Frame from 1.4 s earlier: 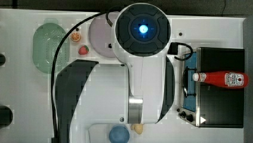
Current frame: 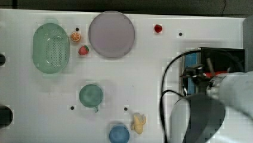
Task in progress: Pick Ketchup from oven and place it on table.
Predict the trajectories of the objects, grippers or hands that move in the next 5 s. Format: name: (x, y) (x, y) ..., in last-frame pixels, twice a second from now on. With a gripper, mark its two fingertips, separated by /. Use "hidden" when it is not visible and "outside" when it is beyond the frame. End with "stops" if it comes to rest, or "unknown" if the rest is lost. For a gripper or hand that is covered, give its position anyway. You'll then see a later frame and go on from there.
red ketchup bottle: (222, 79) (222, 79) (222, 79) (222, 80) (223, 80) (227, 81) (236, 84) hidden hidden hidden hidden
gripper: (200, 102)/(191, 76) (222, 100)/(218, 77) (240, 92)/(239, 69) (234, 91)/(235, 70) (224, 91)/(226, 73) (227, 90)/(229, 76) (239, 93)/(239, 77) (247, 78)/(245, 57) (185, 65)/(176, 45) (129, 63)/(117, 51) (131, 79)/(122, 68)

